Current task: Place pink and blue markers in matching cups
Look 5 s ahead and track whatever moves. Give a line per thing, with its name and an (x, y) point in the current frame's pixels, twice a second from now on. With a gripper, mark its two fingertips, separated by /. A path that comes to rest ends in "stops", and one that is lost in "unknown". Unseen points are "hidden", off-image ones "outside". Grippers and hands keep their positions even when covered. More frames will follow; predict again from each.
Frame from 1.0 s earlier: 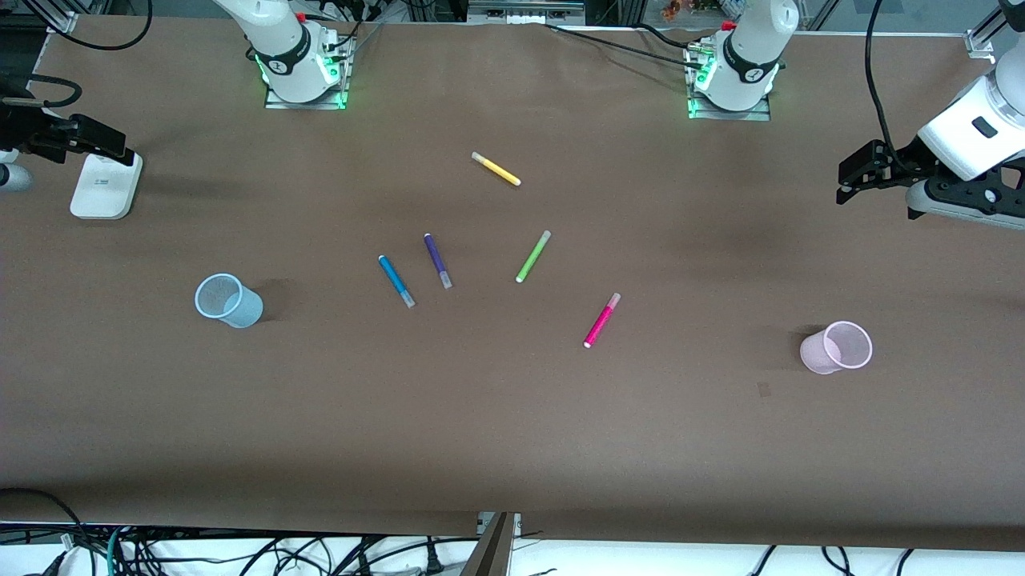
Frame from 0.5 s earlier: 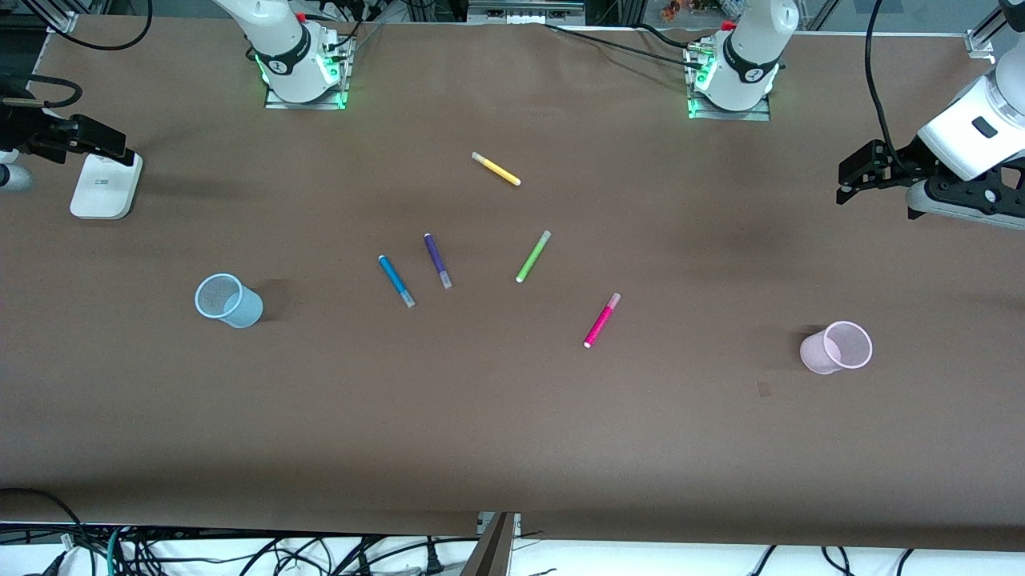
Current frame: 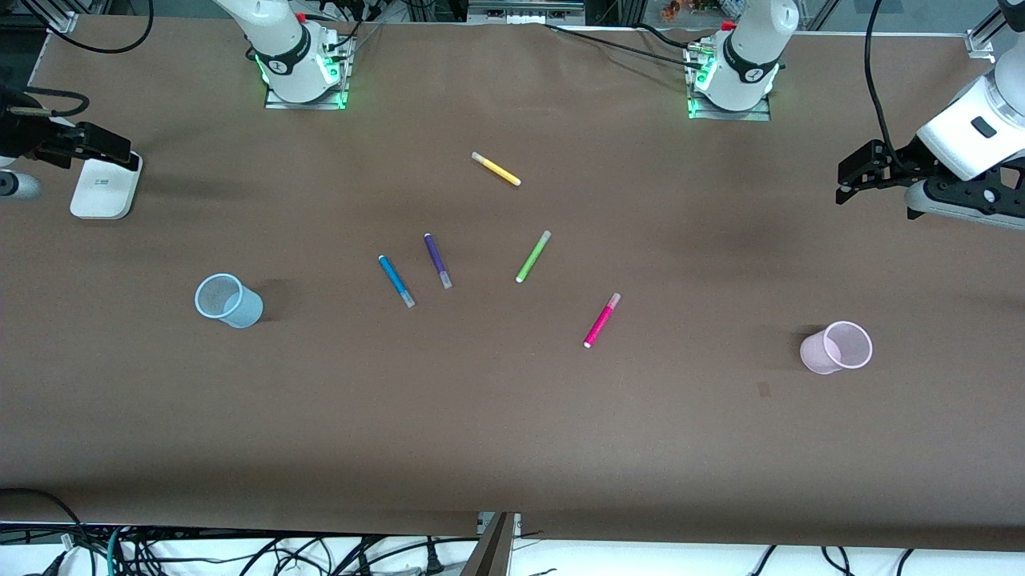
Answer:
blue marker: (396, 280) (396, 280) (396, 280) (396, 280) (396, 280) (396, 280) hidden hidden hidden hidden (253, 291)
pink marker: (601, 320) (601, 320) (601, 320) (601, 320) (601, 320) (601, 320) (605, 323) (652, 318) (710, 312) hidden hidden
robot's left gripper: (839, 199)/(905, 212) (801, 224)/(862, 241) (693, 282)/(742, 303) (618, 295)/(659, 313) (602, 291)/(640, 307) (602, 296)/(635, 308) (605, 300)/(620, 305) (619, 306)/(626, 308) (714, 279)/(723, 282) (845, 280)/(854, 286) (926, 309)/(934, 317)
robot's right gripper: (72, 163)/(135, 166) (133, 209)/(190, 207) (237, 256)/(289, 246) (315, 289)/(361, 274) (355, 306)/(396, 288) (368, 317)/(406, 296) (386, 313)/(422, 292) (397, 307)/(413, 297) (407, 304)/(413, 300) (335, 304)/(341, 297) (280, 296)/(282, 287)

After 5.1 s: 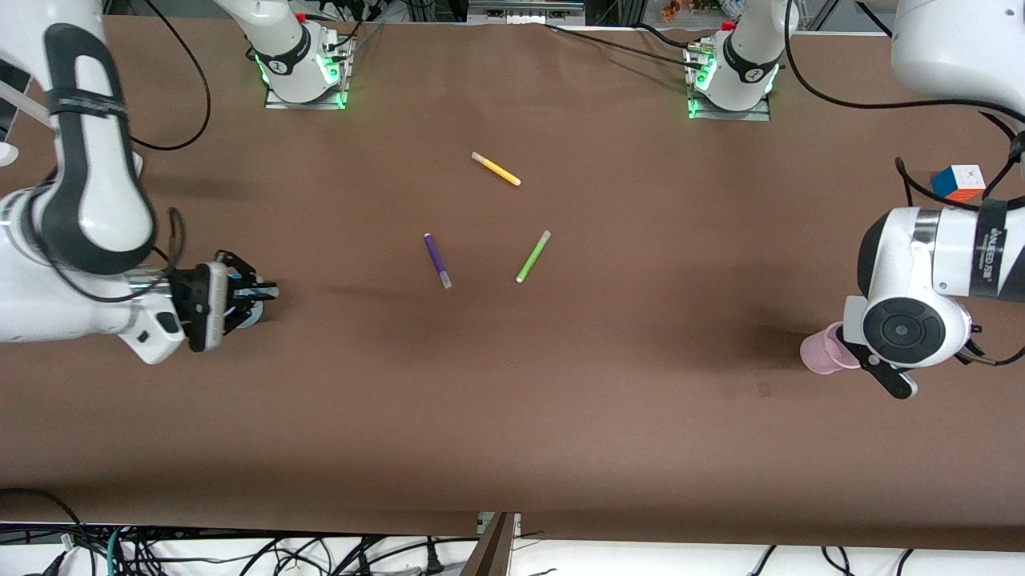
blue marker: (253, 291) (230, 291) (217, 292) (219, 293) (230, 301) stops
robot's left gripper: (940, 315)/(949, 323) (940, 328)/(948, 335) (912, 323)/(920, 330) (890, 313)/(913, 334) (867, 301)/(920, 334) (831, 282)/(891, 303) (852, 231)/(921, 247) (838, 213)/(905, 226) stops
robot's right gripper: (269, 295)/(270, 285) (234, 290)/(232, 280) (227, 288)/(226, 280) (232, 284)/(230, 275) (230, 300)/(223, 265) (193, 305)/(197, 258) (179, 285)/(210, 253) (181, 252)/(235, 243) (138, 202)/(199, 200) (81, 150)/(147, 152) (84, 151)/(148, 154)

